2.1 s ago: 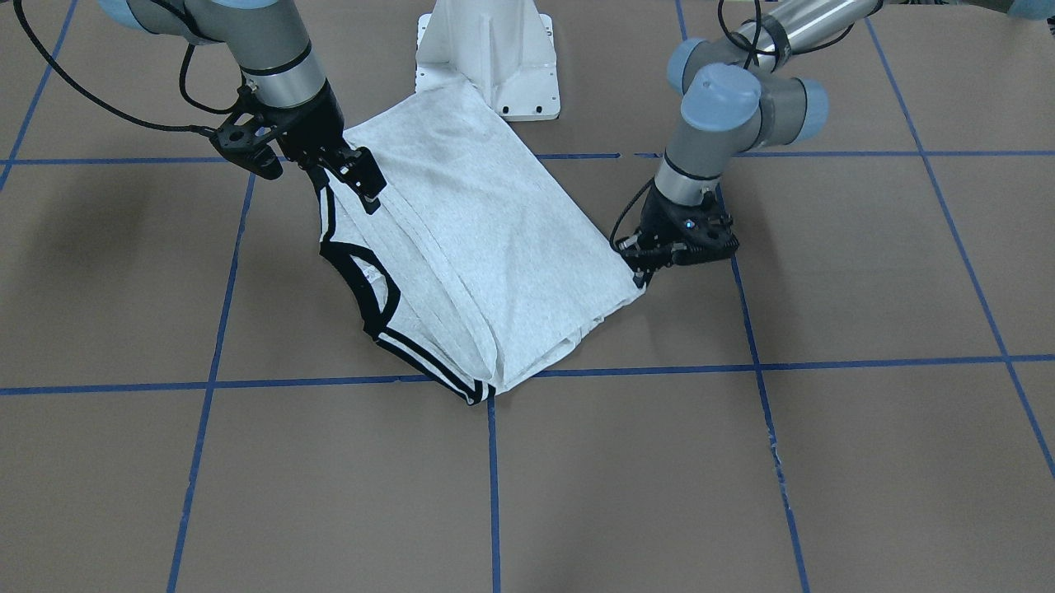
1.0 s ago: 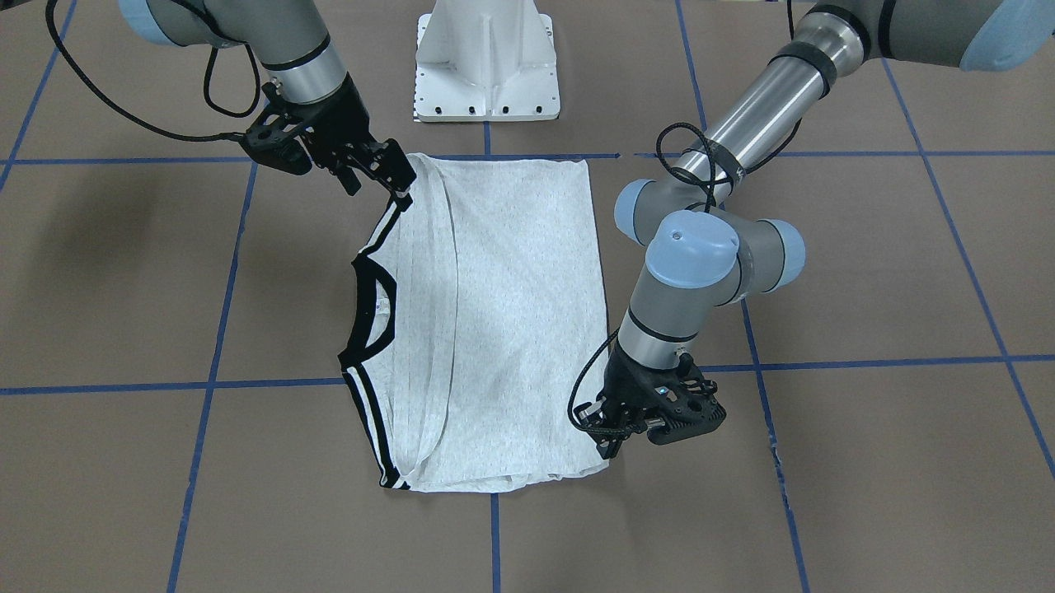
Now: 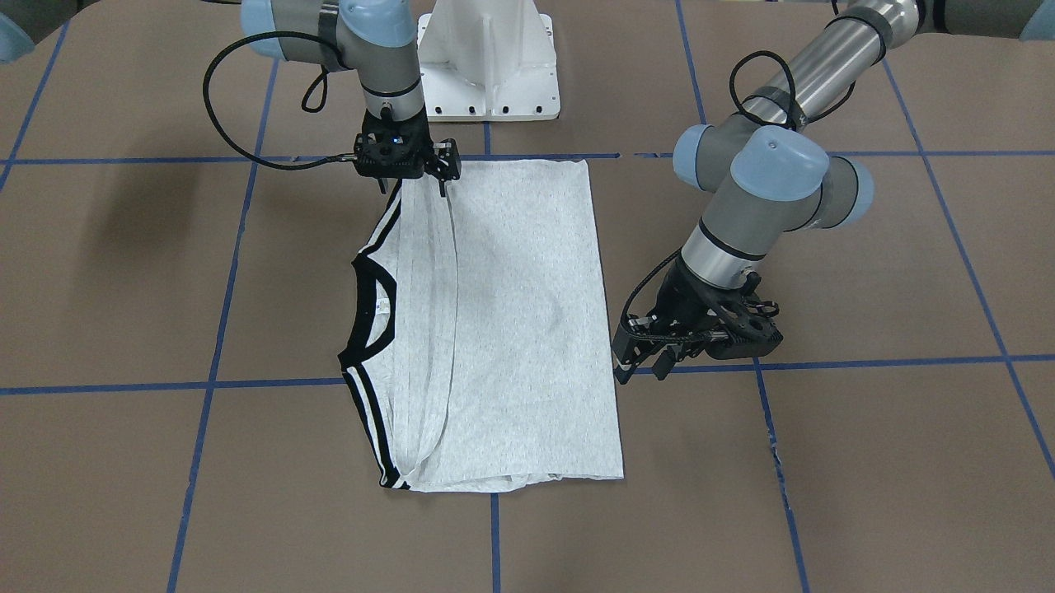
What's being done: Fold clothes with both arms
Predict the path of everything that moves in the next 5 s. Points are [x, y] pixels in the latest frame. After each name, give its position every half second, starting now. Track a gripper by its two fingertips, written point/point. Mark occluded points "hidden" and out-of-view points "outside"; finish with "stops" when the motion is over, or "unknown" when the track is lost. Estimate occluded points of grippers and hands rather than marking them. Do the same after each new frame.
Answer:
robot's left gripper: [655, 378]/[620, 381] [659, 377]/[624, 380] [660, 376]/[626, 380] [662, 375]/[628, 379] [663, 374]/[629, 377] [665, 366]/[631, 369] [667, 357]/[633, 360] stops
robot's right gripper: [442, 194]/[388, 192] [445, 195]/[392, 199] [449, 200]/[398, 206] [431, 199]/[379, 204] [364, 183]/[309, 192] [404, 205]/[349, 213] [452, 249]/[398, 258] [442, 278]/[386, 285] [383, 286]/[324, 295] [407, 294]/[347, 303] [421, 330]/[361, 336]

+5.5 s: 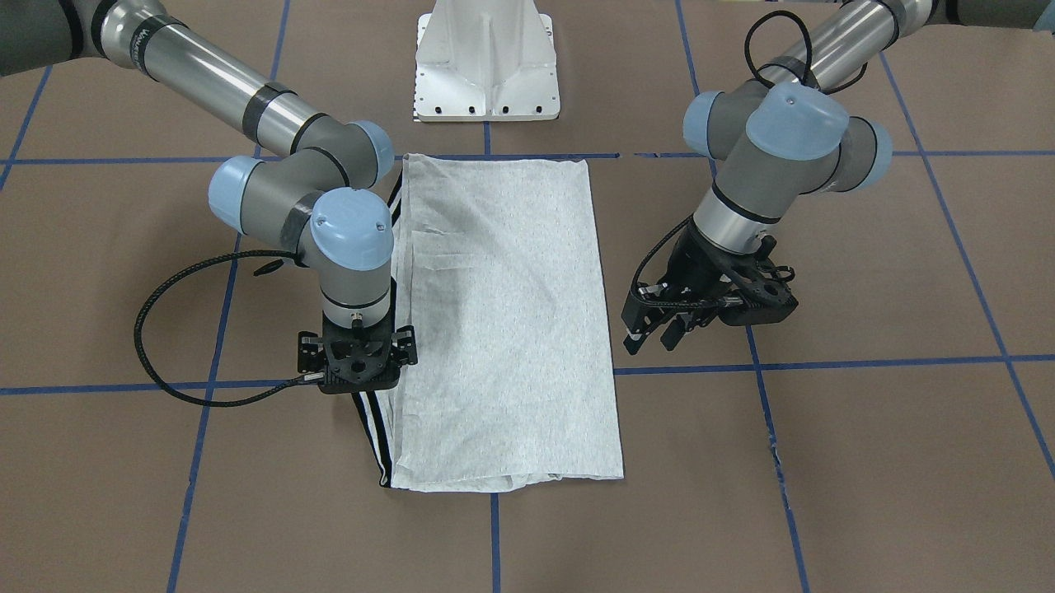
robot's right gripper: [392, 375]/[330, 380] [407, 352]/[344, 355] [452, 265]/[399, 255] [461, 193]/[418, 179] [449, 182]/[410, 166] [443, 182]/[404, 165] [443, 181]/[404, 165] [442, 183]/[403, 166] [440, 185]/[405, 170] [429, 184]/[416, 178] [429, 177]/[425, 175]

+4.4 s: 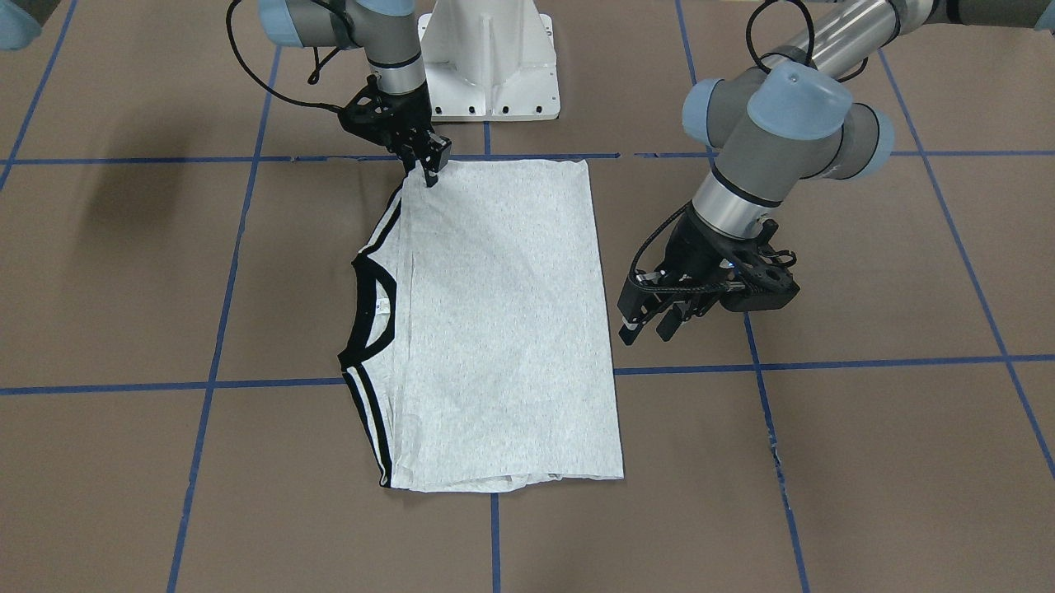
robot's left gripper: [660, 338]/[625, 342] [660, 329]/[625, 333] [642, 301]/[609, 305] [606, 221]/[578, 224] [603, 176]/[577, 182] [599, 161]/[575, 169] [597, 158]/[573, 167] [592, 156]/[570, 163] [592, 161]/[572, 168] [586, 165]/[574, 170] [576, 162]/[575, 162]

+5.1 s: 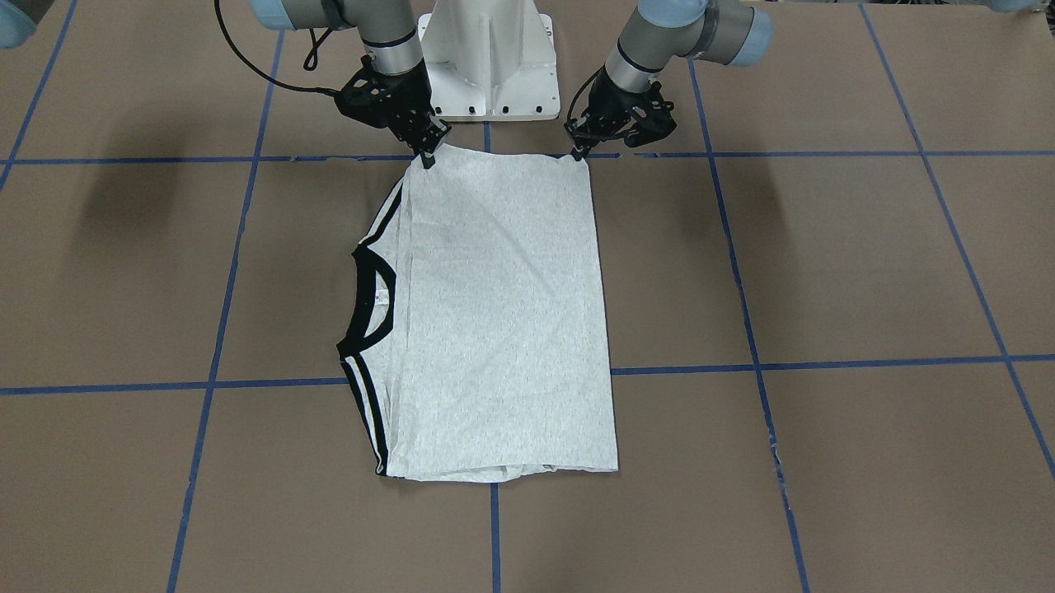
grey T-shirt with black trim: [486, 318] [482, 305] [477, 292] [475, 298] [475, 325] [475, 338] [471, 345] [465, 351] [459, 356] stops
robot's left gripper: [575, 160]/[574, 160] [563, 110]/[562, 111] [552, 116]/[551, 116] [562, 192]/[561, 192] [576, 279]/[575, 279] [579, 328]/[578, 328] [577, 362]/[576, 362] [616, 413]/[600, 416] [650, 417]/[605, 423] [690, 404]/[643, 403] [709, 398]/[662, 395]
robot's right gripper: [429, 166]/[425, 164] [435, 121]/[431, 119] [425, 142]/[421, 141] [416, 208]/[412, 205] [414, 276]/[411, 272] [413, 338]/[409, 335] [401, 373]/[396, 370] [356, 456]/[319, 441] [257, 470]/[188, 467] [164, 441]/[91, 470] [87, 413]/[18, 455]

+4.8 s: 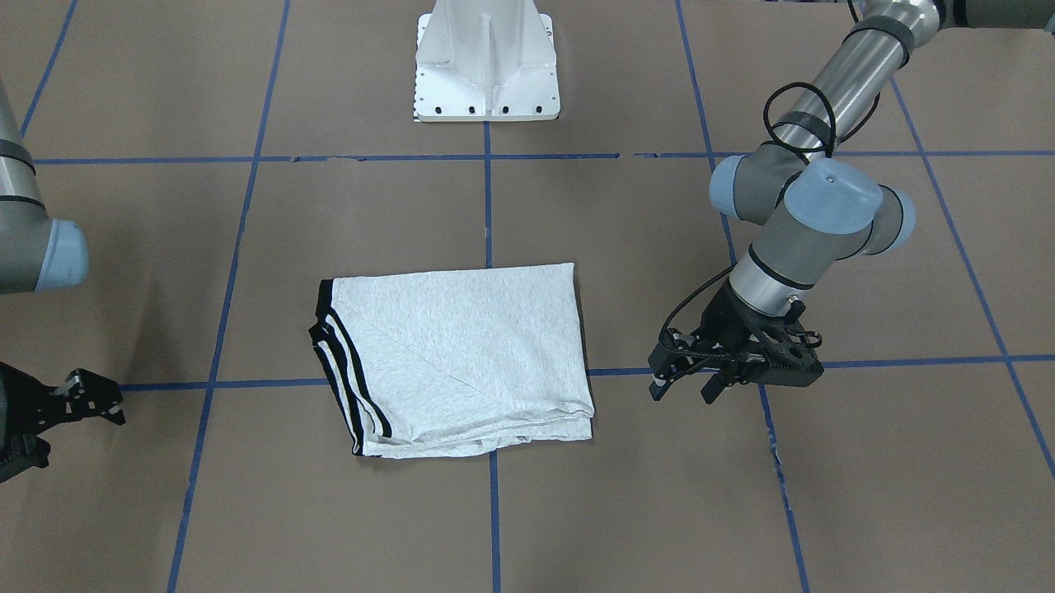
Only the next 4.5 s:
robot's left gripper: [703, 400]/[655, 397] [725, 390]/[677, 386] [838, 386]/[781, 374] [1012, 379]/[938, 361] outside outside outside stops
robot's right gripper: [121, 420]/[51, 459] [26, 400]/outside outside outside outside outside outside stops

